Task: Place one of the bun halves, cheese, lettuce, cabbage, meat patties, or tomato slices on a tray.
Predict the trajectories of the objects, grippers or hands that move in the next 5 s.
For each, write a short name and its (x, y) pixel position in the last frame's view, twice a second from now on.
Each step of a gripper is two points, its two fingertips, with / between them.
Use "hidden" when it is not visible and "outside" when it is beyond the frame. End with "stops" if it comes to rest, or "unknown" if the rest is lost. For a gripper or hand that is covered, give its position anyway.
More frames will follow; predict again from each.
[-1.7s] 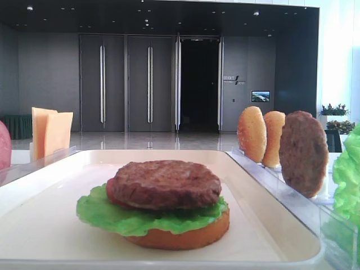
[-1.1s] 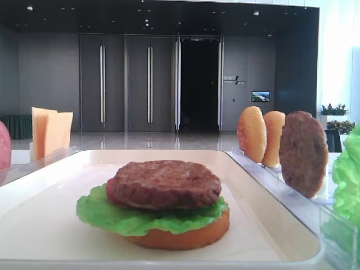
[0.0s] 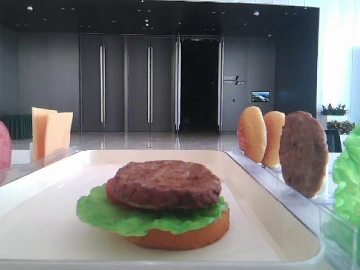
black two-finger gripper: outside outside outside outside outside outside (0, 56)/(17, 55) (13, 69)/(38, 68) (29, 85)/(62, 84) (41, 100)/(80, 99) (44, 110)/(84, 109)

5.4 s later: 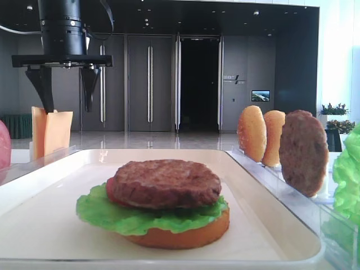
yellow cheese slice: (58, 136) (58, 136) (58, 135) (58, 135) (59, 126) (66, 88) (74, 50) hidden hidden hidden hidden
black two-finger gripper: (49, 114)/(88, 111) (48, 117)/(87, 117) (50, 119)/(77, 119) (52, 121)/(68, 121) (56, 112)/(62, 113) (62, 73)/(67, 73) (69, 33)/(73, 33) outside outside outside outside

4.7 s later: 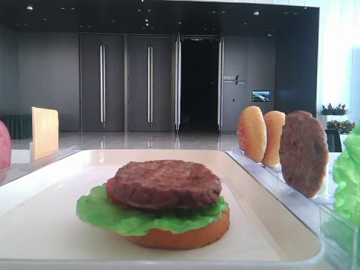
yellow cheese slice: hidden (124, 16) (133, 31) (161, 51) (181, 68) (180, 89) (170, 111) (159, 134) (164, 135) (170, 134) (166, 142)
black two-finger gripper: outside outside (121, 33)/(132, 22) (140, 41)/(151, 30) (157, 57)/(170, 44) (154, 74)/(167, 61) (140, 95)/(152, 81) (126, 116)/(137, 102) (131, 117)/(142, 102) (136, 117)/(147, 102) (131, 124)/(142, 110)

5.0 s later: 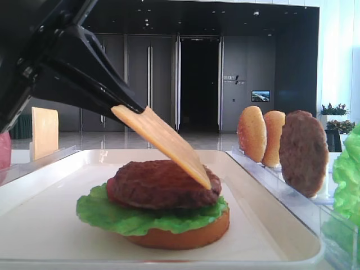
yellow cheese slice: (165, 143) (163, 145) (157, 153) (150, 160) (144, 168) (142, 169) (140, 169) stops
black two-finger gripper: (130, 124)/(142, 111) (128, 127)/(139, 114) (115, 141)/(141, 112) (103, 154)/(144, 111) (90, 168)/(146, 109) (72, 182)/(134, 123) (53, 196)/(121, 137) (32, 212)/(107, 153) outside outside outside

